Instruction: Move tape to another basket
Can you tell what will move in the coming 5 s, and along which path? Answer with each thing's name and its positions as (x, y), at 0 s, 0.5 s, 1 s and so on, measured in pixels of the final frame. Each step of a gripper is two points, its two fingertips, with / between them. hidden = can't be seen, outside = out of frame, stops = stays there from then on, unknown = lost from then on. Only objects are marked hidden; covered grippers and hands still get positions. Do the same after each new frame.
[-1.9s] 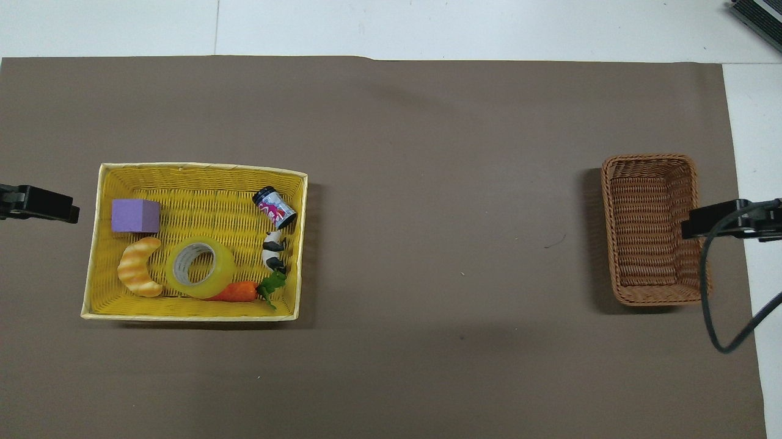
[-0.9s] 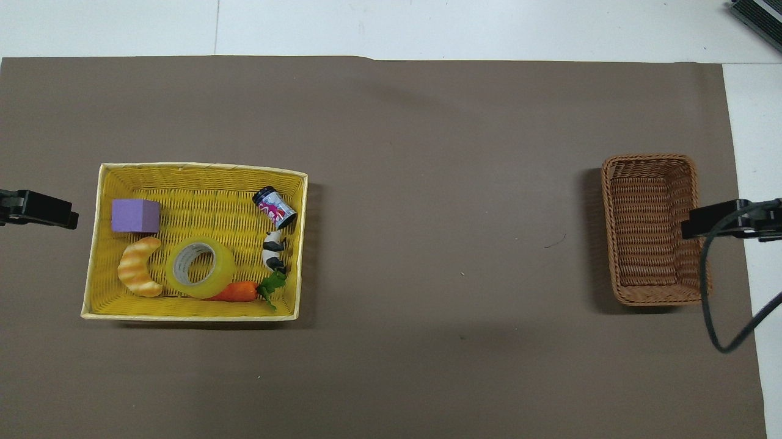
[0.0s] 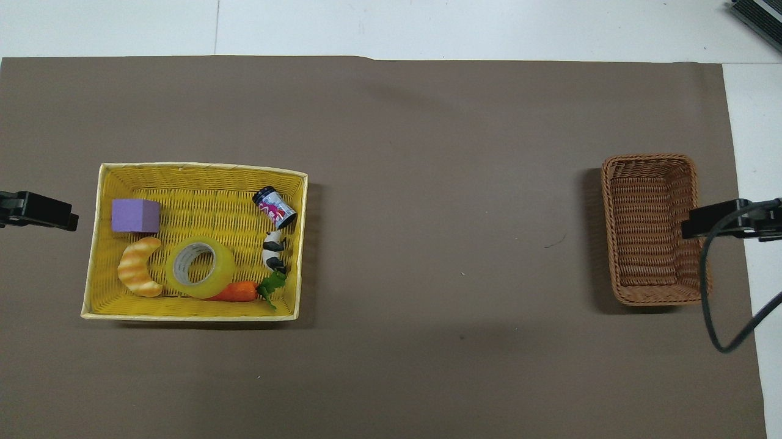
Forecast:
robot's left gripper: (69, 222)/(2, 220) (69, 223)/(2, 221) (69, 224)/(2, 221) (69, 224)/(2, 222) (69, 225)/(2, 223) (74, 226)/(8, 223) (122, 230)/(62, 225) (165, 227)/(111, 221) (165, 237)/(116, 231) (193, 260)/(151, 258) (188, 266)/(175, 266)

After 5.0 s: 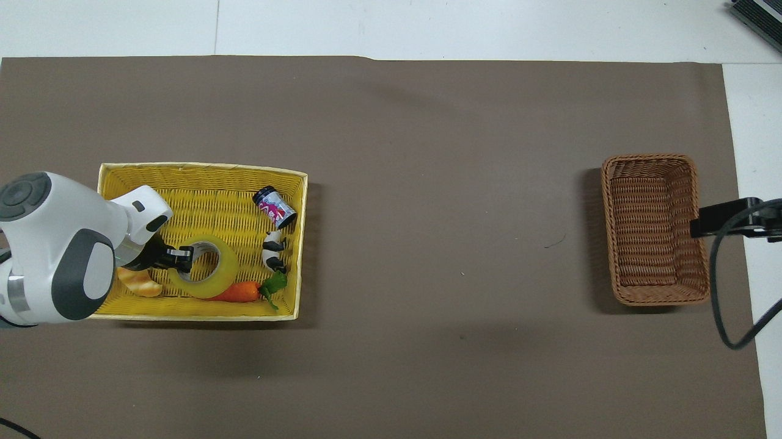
yellow tape roll: (204, 266) (194, 252) (192, 234) (249, 226) (321, 219) (355, 216) (381, 218) (404, 220) (417, 214) (471, 214) (566, 224)
robot's left gripper: (188, 266)/(175, 266) (161, 243)/(150, 244) (155, 234)/(143, 236) (229, 231)/(217, 235) (307, 230)/(297, 234) (350, 226)/(340, 230) (367, 230)/(357, 234) (381, 229)/(371, 234) (383, 208)/(343, 232) (369, 168)/(336, 208) (331, 184)/(290, 215)
robot's right gripper: (768, 233)/(696, 229) (769, 233)/(697, 228) (737, 204)/(668, 206) (589, 196)/(532, 185) (479, 208)/(426, 190) (437, 218)/(389, 204) (440, 224)/(392, 210) (423, 225)/(401, 219) (433, 218)/(430, 217) (483, 213)/(483, 213) (594, 231)/(594, 231)

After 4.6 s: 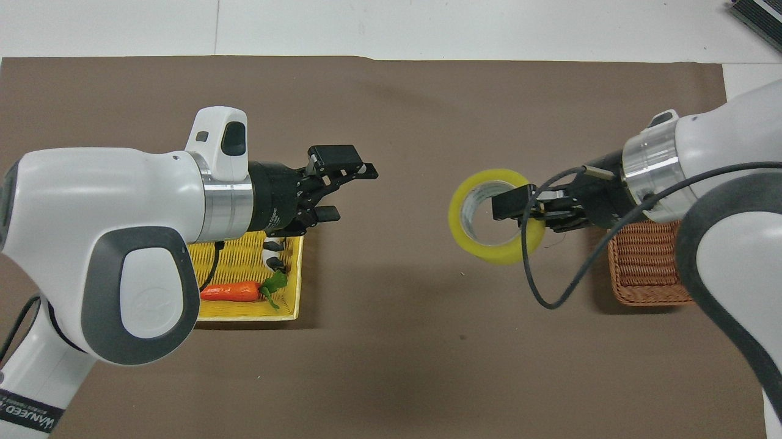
yellow tape roll: (496, 216) (594, 227) (636, 217) (654, 220) (653, 227) stops
robot's left gripper: (369, 170)/(335, 209) (295, 188)/(250, 215) (114, 182)/(57, 194) (81, 214)/(15, 214) (78, 223)/(11, 223) (73, 224)/(5, 225) (63, 225)/outside stops
robot's right gripper: (508, 221)/(508, 221) (616, 226)/(616, 226) (651, 220)/(651, 220) (656, 221)/(656, 221) (650, 232)/(650, 231) (657, 234)/(645, 231) (672, 229)/(651, 225) (700, 186)/(663, 189) (668, 179)/(616, 179) (660, 189)/(602, 176) outside/(720, 196)

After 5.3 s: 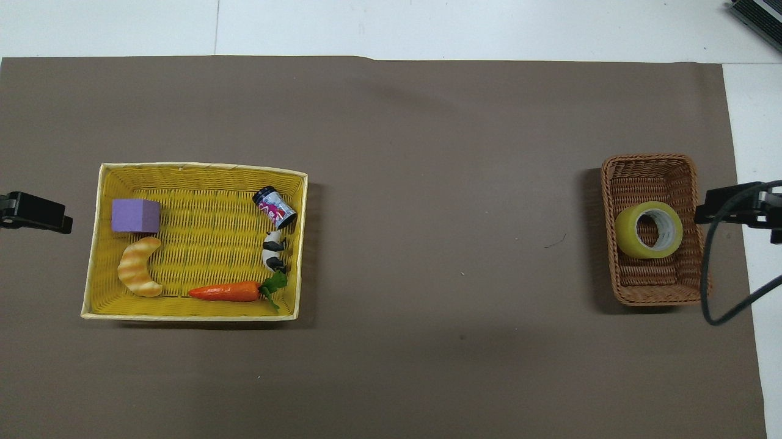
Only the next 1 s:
robot's right gripper: (775, 233)/(703, 214) outside/(710, 223) outside/(714, 226)

